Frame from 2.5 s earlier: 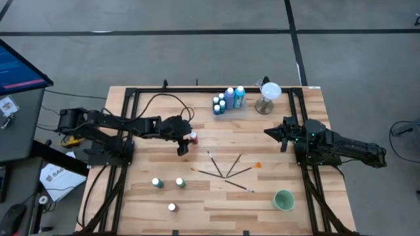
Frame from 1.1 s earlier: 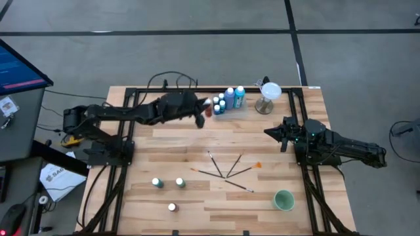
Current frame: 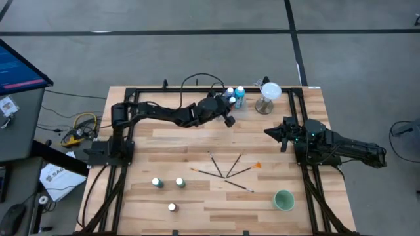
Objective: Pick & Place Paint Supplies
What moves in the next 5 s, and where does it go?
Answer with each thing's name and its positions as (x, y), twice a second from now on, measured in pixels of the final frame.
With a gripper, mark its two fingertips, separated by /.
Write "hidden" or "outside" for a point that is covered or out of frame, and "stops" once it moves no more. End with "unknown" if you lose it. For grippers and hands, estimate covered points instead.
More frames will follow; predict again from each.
robot's left gripper: (234, 102)/(234, 102) (233, 103)/(233, 103) (233, 106)/(233, 106) (229, 107)/(229, 107) (228, 106)/(229, 107) (227, 100)/(231, 104) (194, 107)/(198, 113) (163, 125)/(165, 129) (148, 138)/(148, 138) (151, 147)/(151, 147) (158, 153)/(158, 153)
robot's right gripper: (264, 130)/(264, 130) (264, 130)/(264, 130) (264, 130)/(264, 130) (264, 130)/(264, 130) (264, 130)/(264, 130) (264, 128)/(265, 128) (259, 127)/(259, 124) (228, 138)/(228, 128) (193, 167)/(193, 156) (174, 184)/(173, 173) (177, 189)/(176, 179)

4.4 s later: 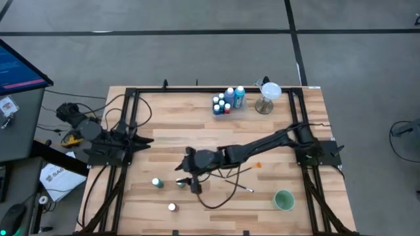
green paint bottle: (180, 183) (180, 183) (181, 183) (181, 183) (181, 182) (185, 175) (207, 145) (230, 114) (229, 110) (222, 112) (223, 110)
robot's left gripper: (151, 145)/(151, 145) (156, 152)/(156, 152) (162, 155)/(162, 156) (163, 154)/(163, 154) stops
robot's right gripper: (176, 181)/(175, 170) (176, 189)/(175, 179) (178, 189)/(177, 178) (178, 186)/(177, 177) (178, 184)/(177, 177) (176, 177)/(175, 172) (205, 124)/(205, 119) (234, 106)/(237, 102) (223, 110)/(226, 106) stops

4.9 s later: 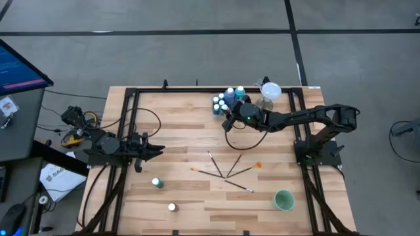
robot's right gripper: (221, 108)/(224, 105) (221, 108)/(224, 104) (222, 108)/(225, 104) (222, 109)/(225, 105) (220, 111)/(224, 107) (219, 112)/(223, 108) (213, 110)/(218, 102) (187, 145)/(189, 132) (166, 190)/(165, 175) (165, 220)/(162, 206) (168, 215)/(166, 202)

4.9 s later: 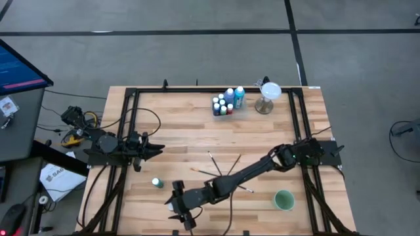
dark red paint bottle: (173, 208) (173, 208) (173, 208) (173, 208) (174, 208) (174, 205) (179, 174) (215, 124) (236, 114) (236, 108) (238, 105)
robot's right gripper: (168, 218)/(165, 205) (170, 212)/(168, 200) (171, 213)/(168, 201) (171, 214)/(168, 201) (171, 214)/(168, 203) (171, 208)/(171, 203) (172, 178)/(172, 172) (215, 119)/(216, 113) (235, 112)/(237, 108) (235, 106)/(237, 102) (238, 99)/(240, 95)

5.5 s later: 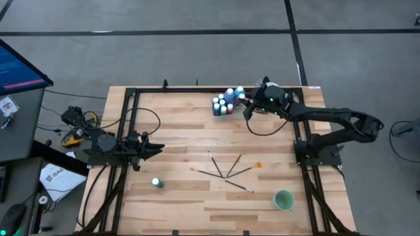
dark red paint bottle: (239, 102) (237, 104) (234, 107) stops
robot's right gripper: (238, 98)/(241, 95) (234, 103)/(236, 100) (231, 105)/(234, 102) (232, 106)/(235, 103) (233, 106)/(236, 102) (232, 103)/(237, 96) (238, 97)/(244, 88) (225, 122)/(228, 110) (206, 144)/(206, 130) (192, 169)/(191, 155) (174, 187)/(173, 173)

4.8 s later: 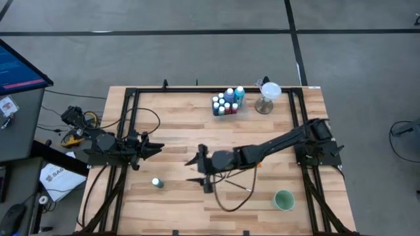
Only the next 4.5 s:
teal paint bottle: (157, 183) (157, 183) (157, 183) (157, 183) (158, 184) (160, 185) (179, 176) (239, 135) (265, 110) (258, 105)
robot's right gripper: (187, 180)/(185, 166) (154, 192)/(154, 178) (149, 189)/(150, 175) (154, 189)/(155, 177) (154, 185)/(155, 175) (155, 185)/(156, 181) (175, 177)/(175, 172) (240, 130)/(241, 125) (272, 102)/(274, 98) (257, 105)/(259, 102)

